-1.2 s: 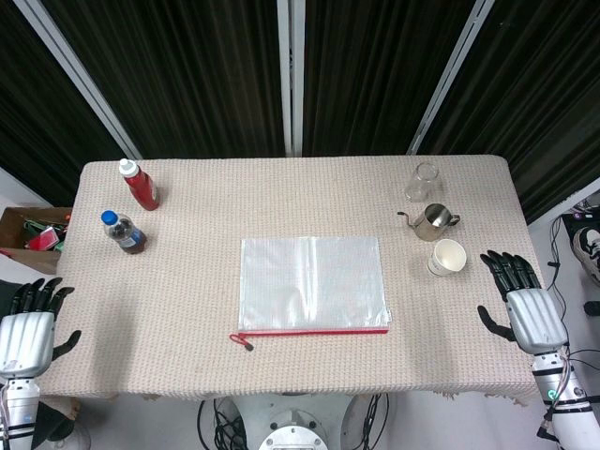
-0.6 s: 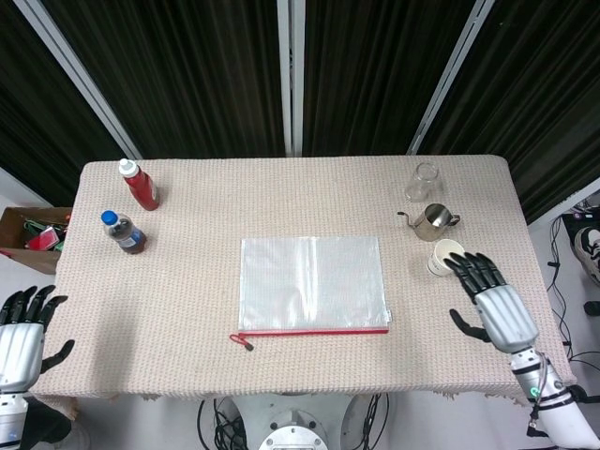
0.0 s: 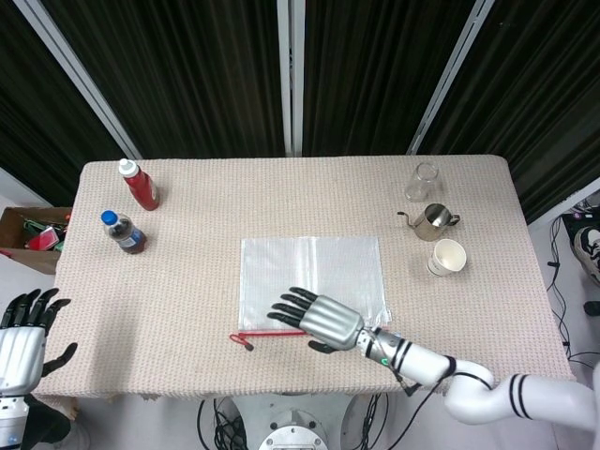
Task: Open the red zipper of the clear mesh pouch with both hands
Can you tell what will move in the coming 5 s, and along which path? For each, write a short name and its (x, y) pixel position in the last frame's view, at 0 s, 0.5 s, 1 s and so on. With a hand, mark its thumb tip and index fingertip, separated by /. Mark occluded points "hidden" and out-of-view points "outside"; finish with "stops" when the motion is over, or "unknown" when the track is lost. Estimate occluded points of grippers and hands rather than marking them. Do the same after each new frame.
left hand: (75, 345)/(69, 301) (73, 343)/(66, 300) (71, 342)/(64, 299) (72, 342)/(64, 299) (71, 341)/(63, 299) (70, 342)/(62, 299) (93, 337)/(87, 294) (139, 327)/(141, 285) (201, 323)/(209, 283) (236, 326)/(240, 288) (250, 325)/(251, 292)
right hand: (310, 343)/(268, 315) (258, 333)/(221, 311) (244, 311)/(219, 293) (238, 317)/(225, 310) (235, 319)/(226, 315) (233, 321)/(225, 317) (229, 324)/(220, 320) (224, 329)/(215, 325) (224, 325)/(215, 320) (228, 317)/(219, 312) (231, 313)/(221, 308)

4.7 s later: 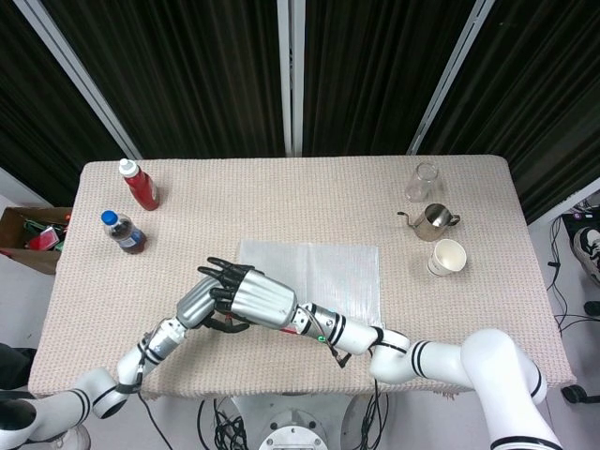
clear mesh pouch with red zipper: (308, 289) (307, 288) (307, 288) (305, 285) (295, 278) (284, 275) (278, 274) (273, 271) (265, 267) (261, 262) (263, 258)
left hand: (247, 325)/(249, 289) (252, 324)/(251, 293) (252, 323)/(250, 300) (248, 320)/(247, 308) (240, 318)/(239, 308) (237, 316)/(234, 308) (232, 311)/(229, 304) (226, 302)/(220, 296) (216, 292)/(208, 287) (204, 286)/(196, 282) (197, 283)/(191, 273)
right hand: (230, 314)/(220, 309) (232, 312)/(222, 307) (232, 311)/(221, 306) (236, 313)/(227, 308) (250, 316)/(242, 310) (256, 313)/(249, 306) (262, 311)/(255, 306) (277, 308)/(271, 303) (295, 307)/(290, 301) (342, 303)/(337, 297) (368, 298)/(360, 283)

